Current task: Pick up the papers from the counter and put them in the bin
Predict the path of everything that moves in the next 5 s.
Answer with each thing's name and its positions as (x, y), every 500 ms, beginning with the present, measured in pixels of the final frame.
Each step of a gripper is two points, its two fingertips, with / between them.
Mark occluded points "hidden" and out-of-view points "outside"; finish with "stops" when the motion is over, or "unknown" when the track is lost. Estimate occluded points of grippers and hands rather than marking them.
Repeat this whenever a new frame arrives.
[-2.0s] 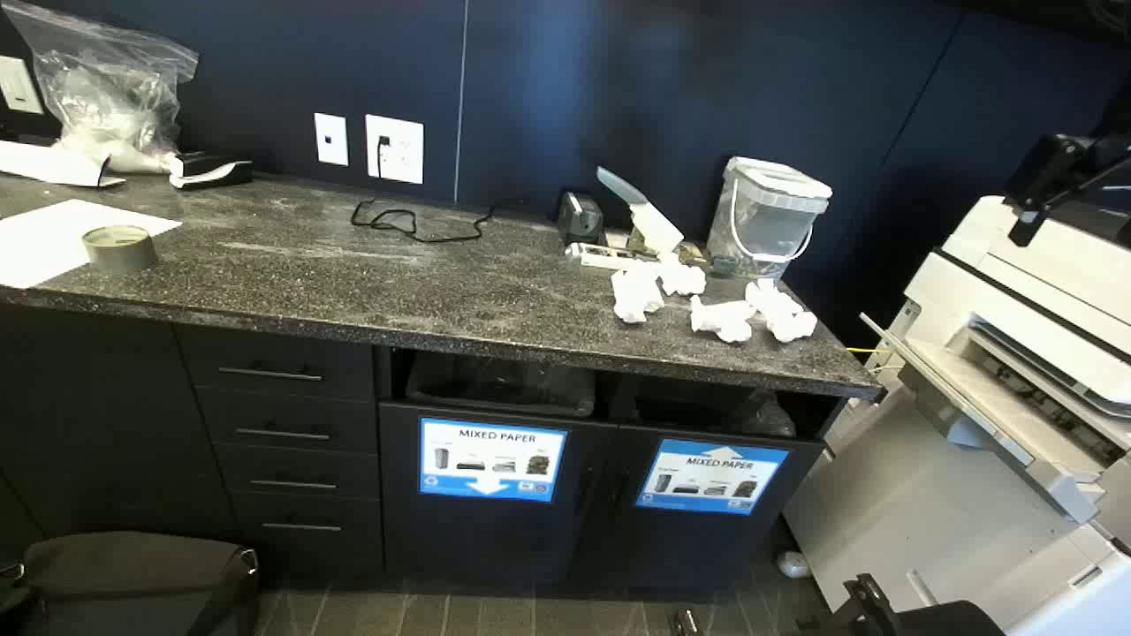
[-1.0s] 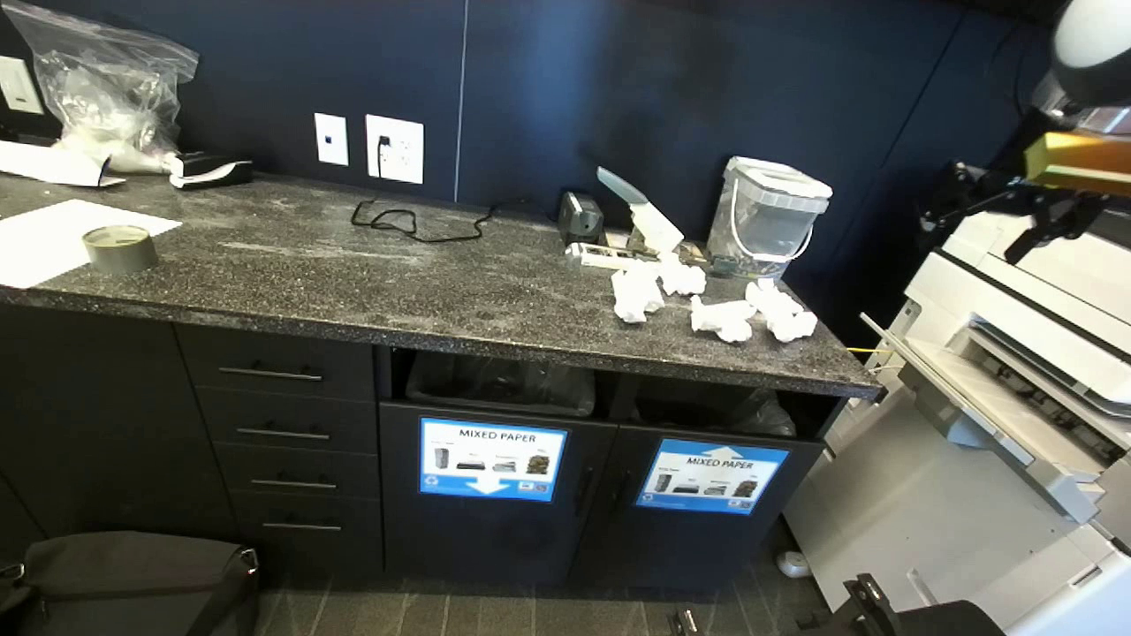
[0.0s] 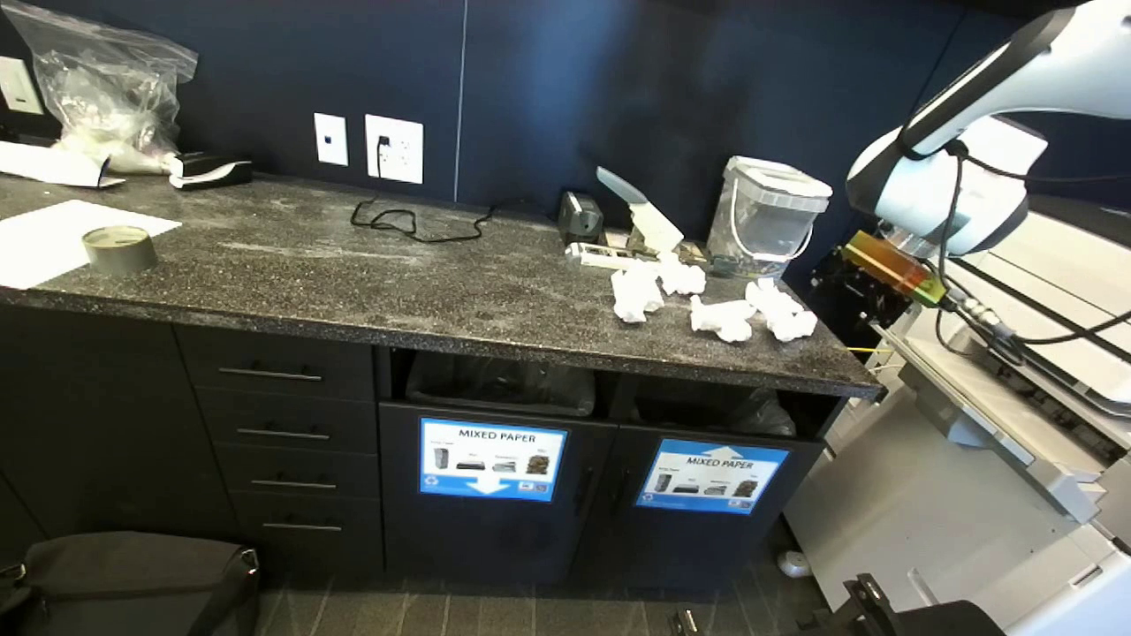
crumpled white paper: (788, 318) (788, 318) (788, 318) (788, 318) (789, 319) (789, 322) (786, 325) (788, 330) (789, 335) (787, 350) (782, 370)
gripper: (858, 326)/(814, 298) (833, 322)/(795, 294) (817, 325)/(780, 299) (812, 330)/(774, 305) (815, 339)/(776, 316) (807, 339)/(775, 321) (796, 335)/(783, 328) (793, 334)/(785, 330) (790, 334)/(783, 332) (794, 343)/(786, 341) (789, 359)/(781, 357)

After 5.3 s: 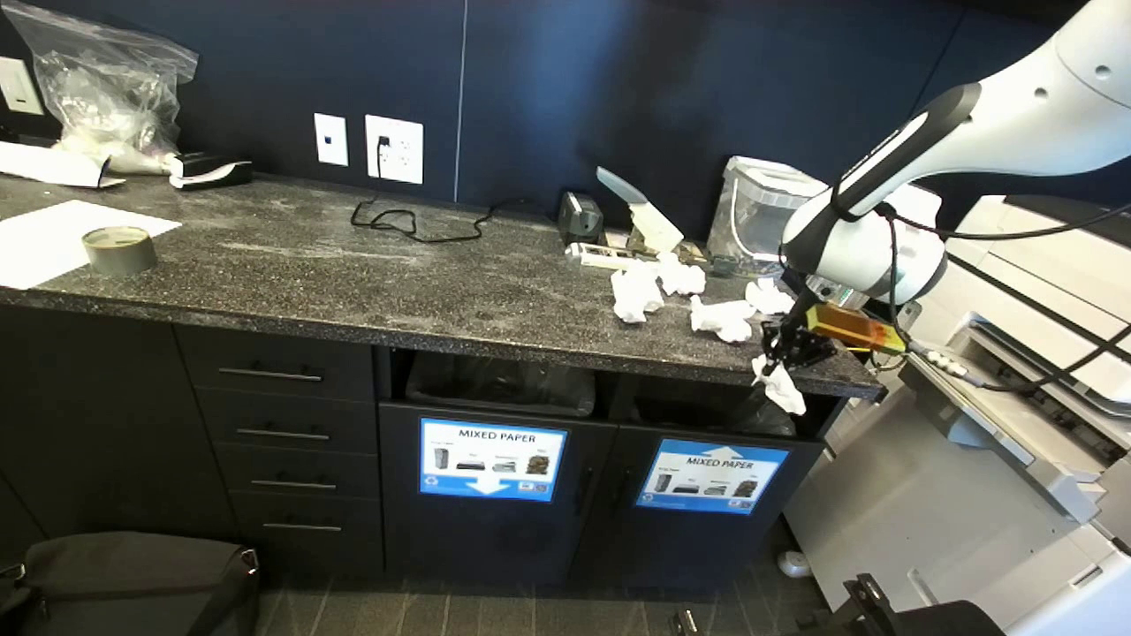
crumpled white paper: (779, 383) (743, 435) (726, 465) (718, 446) (710, 429) hidden hidden hidden hidden hidden hidden
gripper: (775, 376)/(767, 374) (739, 422)/(730, 420) (722, 445)/(713, 444) (721, 432)/(712, 430) (727, 420)/(720, 417) (724, 417)/(718, 412) (711, 394)/(706, 389) (707, 394)/(693, 384) (712, 404)/(680, 386) (720, 403)/(683, 395) (710, 413)/(673, 414)

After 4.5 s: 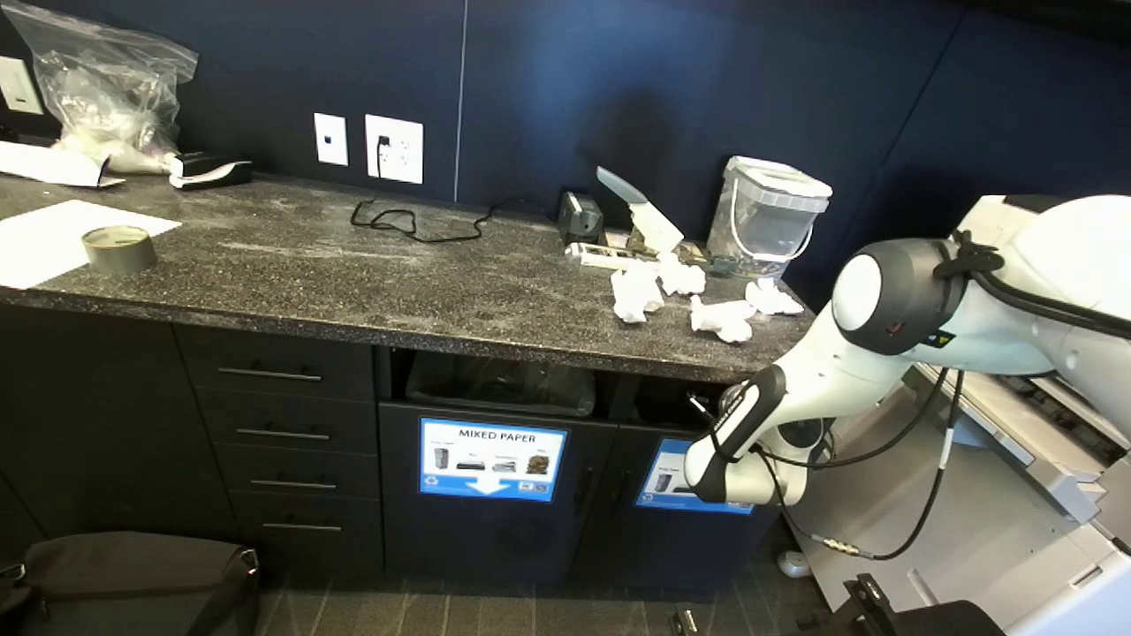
gripper: (721, 402)/(684, 395) (710, 413)/(673, 415) (724, 400)/(686, 406) (738, 315)/(698, 319) (761, 259)/(720, 264) (756, 289)/(715, 289) (762, 313)/(720, 310) (758, 322)/(716, 317) (747, 328)/(721, 324) (737, 328)/(733, 328) (739, 332)/(734, 331)

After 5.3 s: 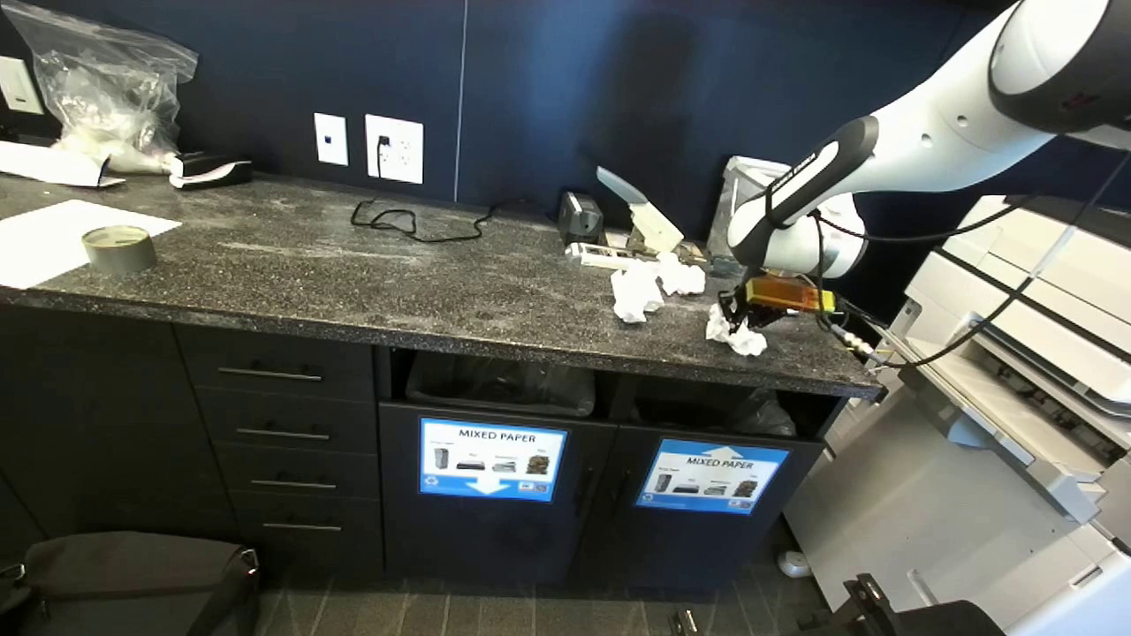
crumpled white paper: (735, 330) (732, 342) (729, 354) (726, 365) (724, 402) (715, 453) (702, 443) (691, 435) hidden hidden hidden
gripper: (738, 336)/(733, 335) (733, 350)/(728, 349) (729, 361)/(723, 360) (728, 363)/(722, 362) (729, 407)/(723, 406) (724, 454)/(718, 454) (713, 436)/(707, 434) (706, 424)/(700, 422) (704, 416)/(699, 413) (704, 413)/(699, 411) (702, 401)/(697, 398)

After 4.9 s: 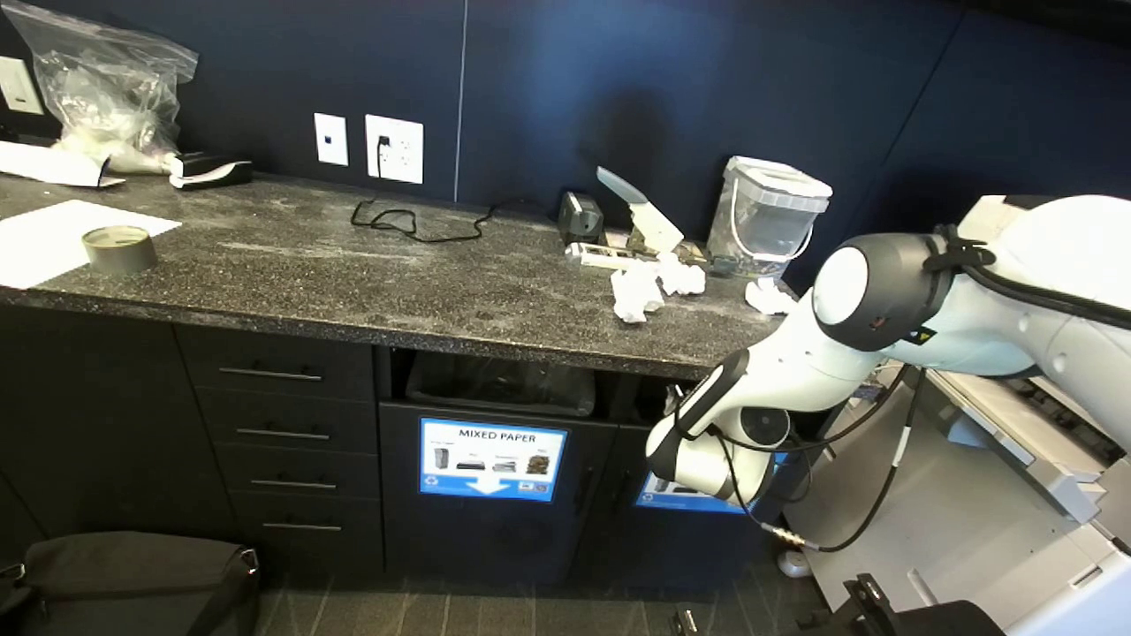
gripper: (702, 404)/(697, 402) (701, 398)/(697, 395) (708, 400)/(685, 387) (713, 400)/(679, 382) (716, 400)/(682, 384) (718, 416)/(682, 401) (741, 426)/(699, 415) (783, 368)/(738, 363) (809, 290)/(764, 283) (798, 285)/(757, 278) (803, 297)/(765, 292)

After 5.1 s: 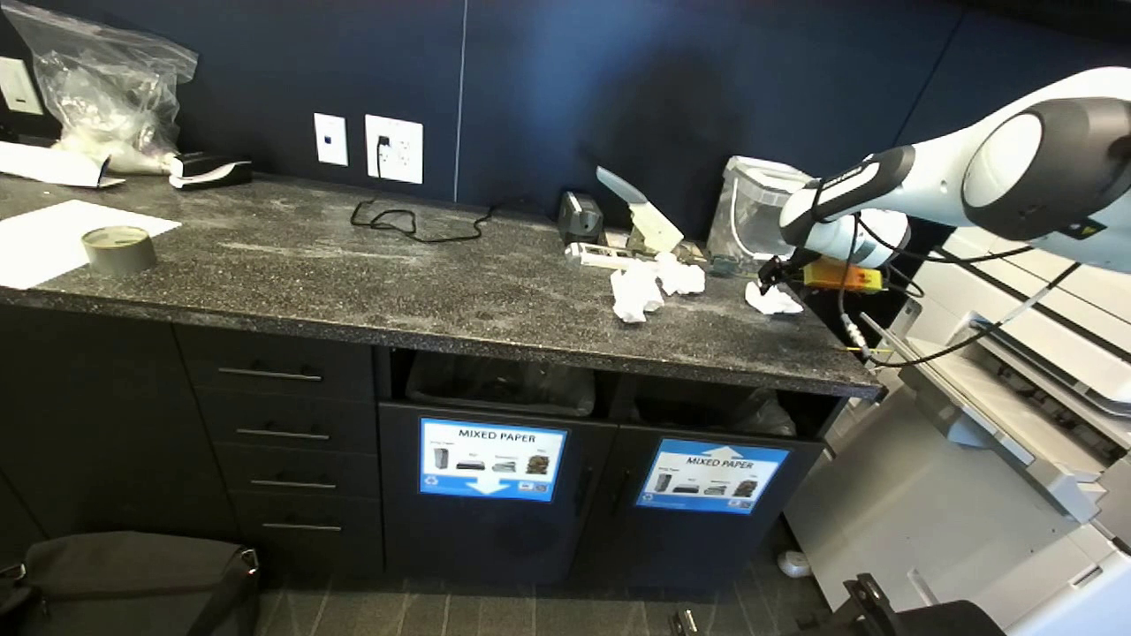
crumpled white paper: (771, 297) (771, 297) (771, 297) (768, 296) (763, 294) (756, 294) (749, 295) (740, 297) (732, 301) (729, 311) (732, 325)
gripper: (802, 297)/(765, 293) (797, 297)/(763, 294) (791, 306)/(759, 305) (789, 307)/(758, 307) (776, 308)/(762, 308) (772, 310)/(766, 311) (766, 311)/(760, 313) (753, 311)/(747, 312) (744, 314)/(737, 314) (740, 321)/(732, 320) (745, 338)/(736, 337)

